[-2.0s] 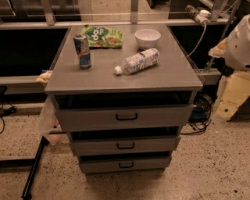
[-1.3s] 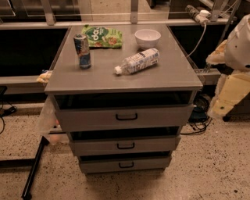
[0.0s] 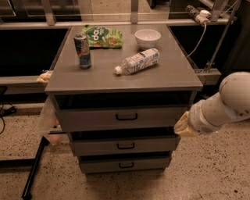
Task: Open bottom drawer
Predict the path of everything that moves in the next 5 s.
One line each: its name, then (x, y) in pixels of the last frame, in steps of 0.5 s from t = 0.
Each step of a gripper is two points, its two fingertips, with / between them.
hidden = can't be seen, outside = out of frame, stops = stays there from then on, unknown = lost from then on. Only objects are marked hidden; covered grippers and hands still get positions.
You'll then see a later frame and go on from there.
robot gripper with yellow fingers: (175, 128)/(175, 132) (173, 130)/(174, 134) (171, 144)/(171, 148) (166, 159)/(167, 163) (161, 168)/(162, 171) (160, 172)/(161, 176) (162, 177)/(163, 180) (159, 177)/(160, 180) (158, 176)/(158, 179) (156, 174)/(157, 179) (154, 170)/(154, 180)

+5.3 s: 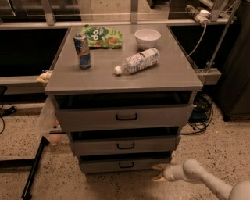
gray drawer with black handle: (125, 164) (125, 164) (125, 164) (125, 164) (125, 164) (125, 164) (125, 165) (125, 167) (125, 168) stops
robot gripper with yellow fingers: (152, 167)/(153, 180) (153, 160)/(152, 184) (151, 155)/(150, 185) (149, 154)/(149, 184) (147, 153)/(147, 182) (147, 153)/(147, 182) (146, 155)/(146, 177) (145, 159)/(145, 170) (145, 161)/(145, 168) (146, 161)/(146, 174) (149, 159)/(152, 188)

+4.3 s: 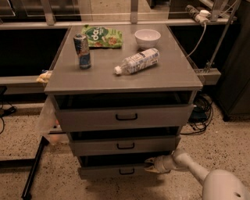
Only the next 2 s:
robot gripper with yellow fingers: (145, 161)/(145, 169) (148, 160)/(150, 183) (151, 161)/(155, 191) (154, 163)/(159, 195) (157, 166)/(161, 197)

